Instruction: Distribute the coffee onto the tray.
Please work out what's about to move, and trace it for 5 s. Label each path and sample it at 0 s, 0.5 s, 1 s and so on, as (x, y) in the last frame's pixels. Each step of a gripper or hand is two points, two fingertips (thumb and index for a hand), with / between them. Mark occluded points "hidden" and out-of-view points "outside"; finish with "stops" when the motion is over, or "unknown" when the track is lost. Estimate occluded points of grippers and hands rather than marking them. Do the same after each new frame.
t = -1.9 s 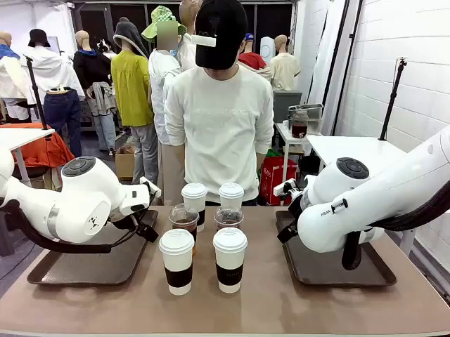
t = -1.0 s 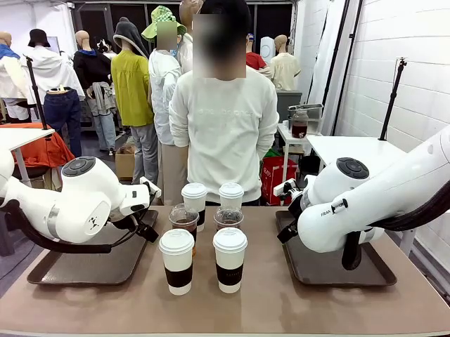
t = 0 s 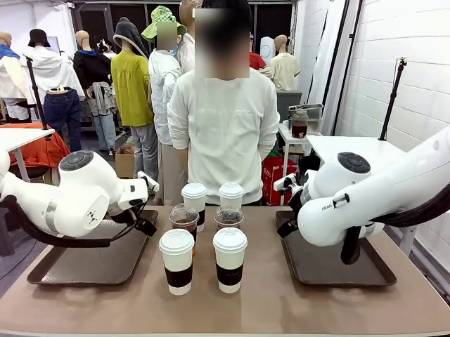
white lidded paper cup with dark sleeve: (231, 207) (231, 207) (231, 207) (231, 207) (231, 207) (231, 207) (231, 207) (231, 207) (233, 192) (232, 177) (215, 164)
hand on the left: outside outside outside outside outside outside (193, 188)/(191, 196) (193, 190)/(190, 198) (191, 188)/(186, 196) (192, 180)/(184, 189) (203, 156)/(194, 164)
hand on the right: outside outside outside outside outside outside (265, 194)/(266, 203) (240, 199)/(242, 210) (237, 190)/(236, 199) (231, 180)/(228, 188) (214, 165)/(210, 174)
robot's left gripper: (154, 236)/(135, 224) (152, 210)/(132, 198) (147, 200)/(127, 187) (144, 189)/(127, 176) (138, 178)/(123, 165) (133, 170)/(118, 159) stops
robot's right gripper: (301, 223)/(281, 236) (302, 195)/(282, 207) (302, 186)/(284, 198) (301, 177)/(286, 189) (304, 166)/(290, 177) (307, 163)/(294, 175) (308, 163)/(294, 175) (308, 163)/(294, 174) (308, 163)/(294, 174) (308, 163)/(294, 174) (306, 154)/(298, 167)

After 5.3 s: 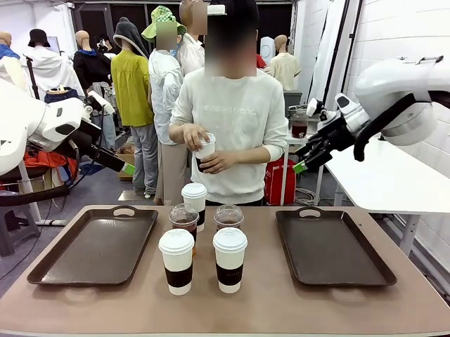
white lidded paper cup with dark sleeve: (205, 156) (156, 162) (104, 183) (83, 206) (72, 222) stops
hand on the left: (210, 141)/(200, 148) (165, 148)/(148, 150) (116, 169)/(89, 170) (96, 194)/(64, 195) (100, 203)/(70, 204) (162, 181)/(148, 186) (184, 200)/(179, 206) (189, 200)/(185, 207) (190, 200)/(186, 207) (191, 199)/(187, 206) (189, 197)/(182, 205)
hand on the right: (205, 157)/(200, 166) (235, 180)/(235, 187) (264, 200)/(267, 205) (268, 203)/(271, 209) (267, 202)/(270, 209) (269, 202)/(273, 209) stops
robot's right gripper: (297, 155)/(295, 169) (290, 172)/(290, 185) (291, 177)/(290, 190) (289, 178)/(289, 191) (278, 192)/(278, 206) (268, 207)/(271, 223) (262, 215)/(264, 231) (262, 216)/(264, 231) (259, 219)/(261, 234) (252, 221)/(253, 235) (242, 225)/(244, 239)

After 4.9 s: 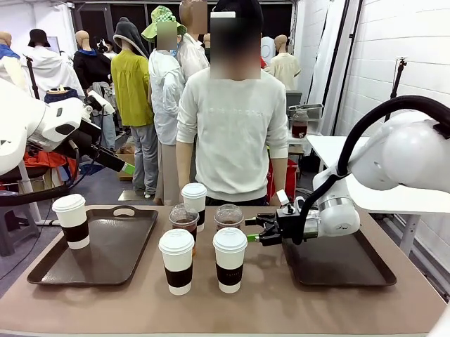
white lidded paper cup with dark sleeve: (195, 207) (195, 207) (195, 207) (195, 205) (193, 196) (169, 183) (133, 186) (95, 195) (91, 202) stops
clear plastic cup of iced coffee: (229, 231) (229, 231) (229, 231) (228, 231) (226, 230) (225, 230) (229, 220) (237, 204) (270, 197) (284, 197) (287, 199)
hand on the left: (189, 197)/(185, 205) (186, 197)/(171, 204) (194, 201)/(172, 209) (203, 199)/(180, 206) (204, 191)/(181, 197) (183, 181)/(159, 189) (146, 184)/(123, 191) (107, 191)/(86, 196) (103, 201)/(86, 199) (113, 200)/(109, 190) (159, 201)/(155, 199)
robot's right gripper: (244, 224)/(245, 238) (238, 226)/(240, 240) (233, 227)/(235, 241) (229, 227)/(231, 241) (224, 229)/(227, 241) (222, 232)/(224, 243) (221, 233)/(223, 241) (232, 208)/(234, 216) (264, 200)/(267, 208) (280, 199)/(282, 207) (280, 203)/(283, 210)

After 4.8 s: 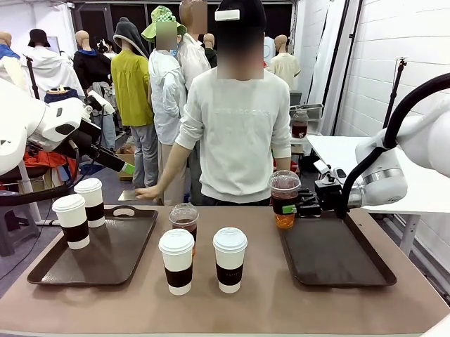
white lidded paper cup with dark sleeve: (230, 259) (230, 259) (230, 259) (230, 259) (230, 259) (230, 259) (230, 259) (230, 259) (230, 259) (233, 249) (237, 211)
clear plastic cup of iced coffee: (285, 199) (290, 200) (300, 194) (299, 197) (299, 204) stops
hand on the left: (138, 197)/(134, 191) (192, 206)/(185, 211) (195, 206)/(188, 212) (197, 206)/(191, 213) (196, 206)/(190, 212) (189, 205)/(182, 210) (185, 204)/(180, 210) (185, 203)/(179, 209) (185, 202)/(179, 208) (185, 200)/(179, 205) (192, 190)/(183, 200)
hand on the right: (276, 202)/(280, 209) (277, 203)/(281, 209) (275, 204)/(278, 210) (278, 204)/(282, 211) (271, 204)/(275, 211) (267, 203)/(270, 209) (241, 183)/(241, 195) (227, 212)/(240, 222) (226, 239)/(241, 249) (229, 244)/(242, 254) (233, 207)/(243, 217)
robot's right gripper: (280, 202)/(283, 210) (286, 203)/(288, 210) (296, 196)/(297, 203) (295, 199)/(296, 206) (296, 206)/(296, 213) (295, 207)/(296, 213) (295, 208)/(295, 214) (297, 208)/(297, 216) (302, 208)/(302, 216) (310, 212)/(310, 220) (313, 214)/(313, 222)

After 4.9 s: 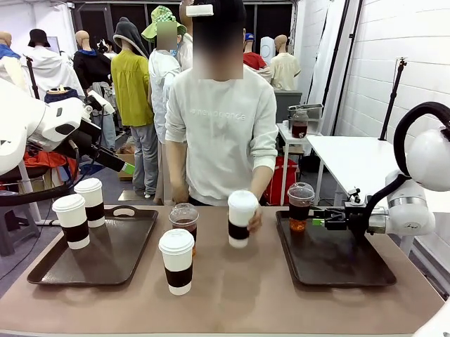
white lidded paper cup with dark sleeve: (241, 218) (219, 182) (181, 191) (144, 199) (128, 204) stops
hand on the left: (186, 199)/(180, 204) (212, 157)/(196, 180) (182, 171)/(161, 185) (153, 186)/(126, 189) (149, 194)/(123, 193) (192, 194)/(180, 198) (195, 201)/(189, 206) (193, 204)/(187, 209) (186, 204)/(179, 209) stops
hand on the right: (237, 213)/(249, 223) (219, 180)/(218, 190) (231, 183)/(231, 191) (243, 186)/(245, 193) (269, 202)/(272, 208) (274, 203)/(278, 209) (273, 204)/(276, 210) (271, 203)/(275, 209) (263, 203)/(266, 209) (238, 177)/(240, 185) (214, 183)/(217, 192)
robot's right gripper: (314, 214)/(313, 222) (313, 214)/(312, 222) (315, 214)/(314, 222) (317, 224)/(317, 233) (298, 224)/(301, 236) (285, 226)/(289, 240) (278, 223)/(281, 237) (279, 222)/(281, 237) (277, 222)/(280, 236) (262, 219)/(263, 232) (238, 216)/(238, 230)

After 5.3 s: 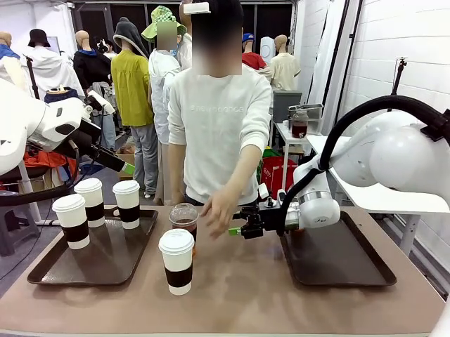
white lidded paper cup with dark sleeve: (178, 260) (178, 260) (180, 257) (192, 226) (210, 153) (190, 161) (133, 178) (79, 220) (59, 240) stops
hand on the left: (183, 201)/(177, 207) (183, 200)/(178, 206) (183, 197)/(177, 203) (184, 182)/(176, 188) (193, 131)/(180, 140) (193, 144)/(182, 153) (144, 155)/(119, 167) (95, 202)/(59, 206) (77, 220)/(32, 220) (110, 207)/(68, 205) (188, 190)/(181, 194)
hand on the right: (201, 215)/(207, 225) (191, 241)/(193, 262) (183, 254)/(182, 277) (188, 223)/(190, 239) (210, 152)/(207, 163) (203, 162)/(200, 171) (232, 172)/(232, 181) (256, 188)/(260, 196) (262, 191)/(266, 198) (263, 192)/(266, 200) outside
robot's right gripper: (229, 218)/(229, 231) (240, 218)/(239, 231) (254, 222)/(253, 235) (257, 224)/(257, 237) (257, 224)/(258, 238) (253, 223)/(253, 237) (232, 224)/(231, 238) (218, 221)/(216, 235) (212, 222)/(211, 235) (213, 222)/(211, 235) (205, 223)/(204, 236)

